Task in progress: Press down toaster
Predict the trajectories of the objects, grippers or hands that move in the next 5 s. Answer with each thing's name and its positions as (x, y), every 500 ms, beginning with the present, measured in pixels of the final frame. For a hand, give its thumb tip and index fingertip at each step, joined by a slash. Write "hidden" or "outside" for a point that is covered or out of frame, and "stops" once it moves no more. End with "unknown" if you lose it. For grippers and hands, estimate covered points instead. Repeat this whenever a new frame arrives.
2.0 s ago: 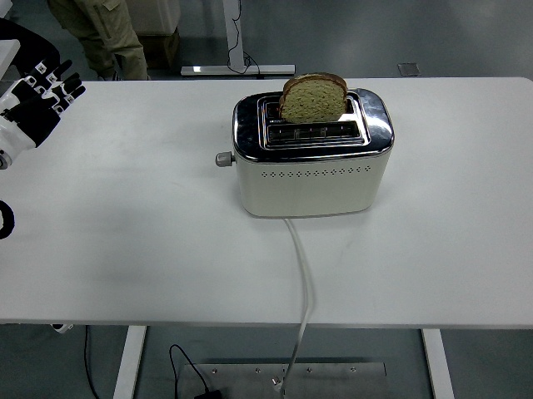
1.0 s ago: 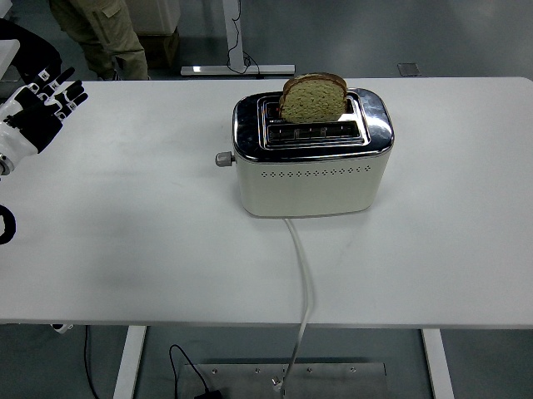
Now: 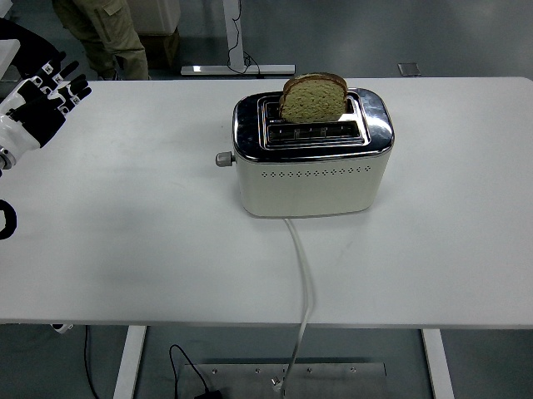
black and white robot hand: (87, 82)/(77, 62) (85, 82)/(76, 61) (98, 83)/(80, 51) (122, 96)/(110, 42) (134, 156)/(147, 79) (140, 210)/(169, 133) (164, 213)/(191, 140) (178, 216)/(209, 145) (176, 218)/(212, 148) (170, 218)/(210, 149) (171, 219)/(212, 151)

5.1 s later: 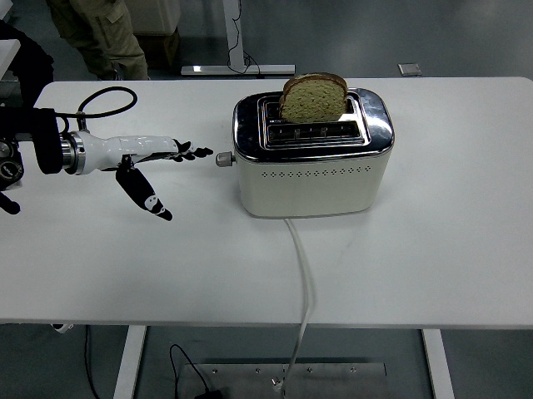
gray toaster lever: (224, 159) (224, 159) (224, 160) (225, 163) (225, 166) (226, 171) (227, 175) (226, 168) (224, 160) stops
slice of bread: (313, 102) (313, 102) (313, 103) (314, 108) (313, 111) (313, 116) (313, 121) (317, 114) (312, 104) stops
black and white robot hand: (172, 219)/(212, 151) (177, 219)/(218, 153) (179, 221)/(219, 155) (182, 223)/(219, 158) (189, 223)/(226, 158) (190, 228)/(229, 163) (189, 236)/(228, 172) (183, 245)/(219, 184) (166, 219)/(200, 154) (160, 133)/(186, 59) (179, 58)/(184, 1)

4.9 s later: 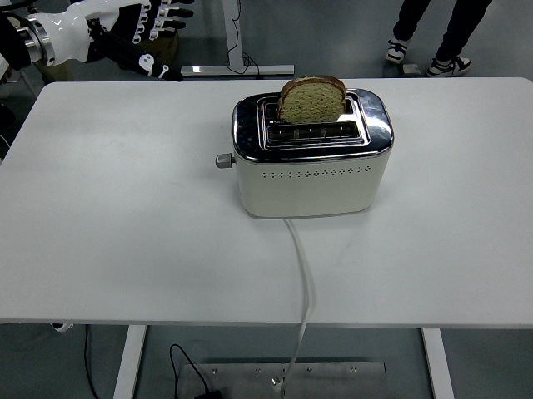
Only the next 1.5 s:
black and white robot hand: (182, 79)/(194, 1) (160, 12)/(150, 0) (113, 15)/(92, 4) (112, 52)/(90, 24)

